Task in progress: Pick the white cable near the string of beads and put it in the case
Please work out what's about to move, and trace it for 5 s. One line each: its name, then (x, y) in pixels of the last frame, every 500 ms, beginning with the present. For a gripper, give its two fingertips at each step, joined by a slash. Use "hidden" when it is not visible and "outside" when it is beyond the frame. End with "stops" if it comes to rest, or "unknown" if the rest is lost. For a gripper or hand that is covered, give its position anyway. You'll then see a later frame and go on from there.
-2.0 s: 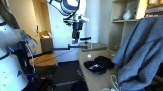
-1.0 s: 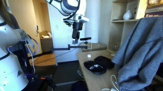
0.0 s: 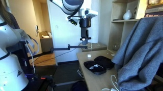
gripper: (84, 45)/(86, 44) (86, 46)/(89, 45) (86, 46)/(89, 45) (91, 51)/(93, 49) (101, 60)/(102, 56) (110, 65)/(111, 60) (117, 69)/(119, 64) (116, 76)/(120, 71) (117, 84)/(118, 76) (117, 88)/(114, 77) (119, 90)/(113, 79)

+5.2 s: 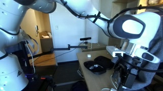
gripper: (119, 90)/(114, 78) outside/(117, 79) outside/(119, 81) outside/(119, 81) outside/(117, 87) outside outside outside stops

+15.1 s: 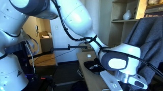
white cable: (114, 89) (115, 90) (115, 87) (115, 84) (115, 81) (115, 86) hidden hidden hidden hidden hidden
gripper: outside outside outside outside (121, 88)/(121, 88) outside outside stops

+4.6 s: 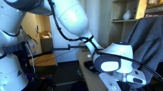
white cable: hidden hidden hidden hidden (107, 90) (104, 86) (101, 80) (97, 77) (96, 75) stops
gripper: outside outside outside outside outside (112, 90)/(112, 90) (109, 84)/(109, 84) (104, 79)/(104, 79) (102, 77)/(102, 77) stops

